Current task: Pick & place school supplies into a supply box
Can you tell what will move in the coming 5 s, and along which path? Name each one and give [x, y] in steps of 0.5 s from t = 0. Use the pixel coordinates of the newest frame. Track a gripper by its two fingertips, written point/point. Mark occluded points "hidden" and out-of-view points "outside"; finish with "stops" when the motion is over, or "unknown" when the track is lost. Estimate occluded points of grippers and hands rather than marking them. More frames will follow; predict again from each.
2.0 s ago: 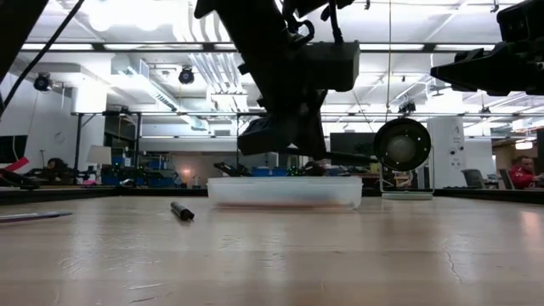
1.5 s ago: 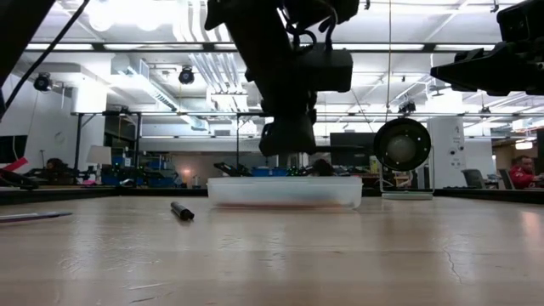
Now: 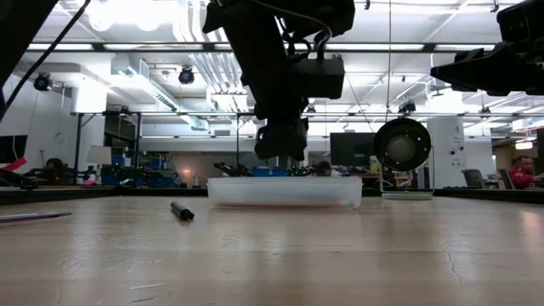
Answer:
black marker: [182, 211] [182, 211] [182, 211] [182, 211] [182, 211] [182, 211] [182, 211] [182, 211] [182, 211] [196, 204] [253, 156]
robot's left gripper: [301, 149]/[301, 156] [300, 138]/[298, 146] [286, 121]/[283, 129] [254, 139]/[242, 145] [197, 162]/[180, 168] [187, 186]/[171, 191] [192, 189]/[175, 192] [197, 195]/[181, 198] [190, 218]/[177, 221] [192, 209]/[190, 209] [249, 155]/[248, 156]

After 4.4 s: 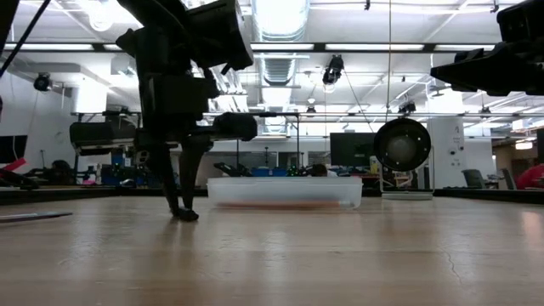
black marker: [184, 213] [242, 166] [289, 123] [302, 110] [293, 143] [293, 195] [293, 202] stops
robot's left gripper: [186, 213]/[184, 214] [236, 165]/[235, 166] [307, 106]/[307, 107] [303, 106]/[303, 107] [299, 118]/[298, 120] [299, 116]/[298, 122] [302, 112]/[302, 118] [252, 135]/[251, 140] [172, 143]/[168, 145] [86, 149]/[82, 149] [43, 154]/[42, 155]

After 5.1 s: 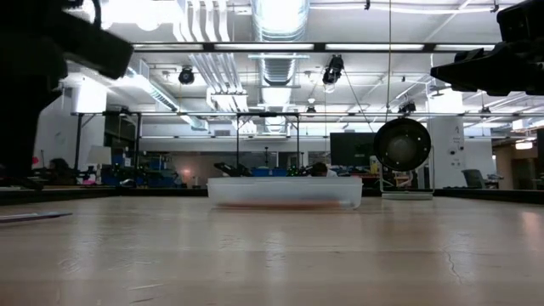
purple-handled scissors: [12, 218] [12, 218] [12, 219] [12, 223] [14, 228] [15, 228] [14, 225] [13, 223] [37, 191] [104, 151] [187, 129]
robot's left gripper: [27, 162]/[26, 164] outside outside outside outside outside outside outside [66, 173]/[66, 173] [156, 139]/[156, 139] [227, 111]/[227, 111]

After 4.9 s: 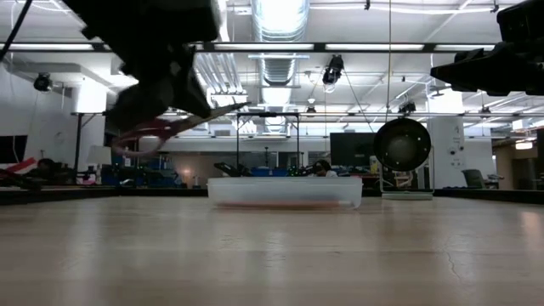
purple-handled scissors: [174, 129] [239, 127] [267, 129] [272, 140] [277, 150] [280, 160] [280, 164] [282, 169] [280, 188] [277, 196] [277, 196]
robot's left gripper: [211, 111]/[211, 111] [266, 116]/[266, 116] [292, 121]/[292, 121] [307, 136]/[307, 136] [309, 150]/[309, 150] [303, 157]/[303, 157] [303, 158]/[303, 158] [304, 155]/[303, 161] [307, 151]/[306, 158] [319, 143]/[318, 150] [326, 132]/[325, 139]

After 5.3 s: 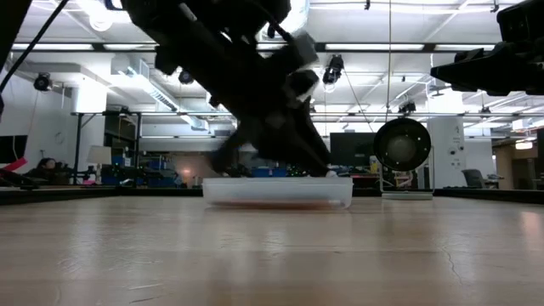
robot's left gripper: [331, 155]/[328, 161] [283, 120]/[284, 119] [259, 87]/[259, 85] [175, 48]/[173, 45] [140, 40]/[137, 36] [143, 105]/[140, 103] [138, 148]/[134, 148] [129, 173]/[125, 173] [127, 179]/[122, 180] stops

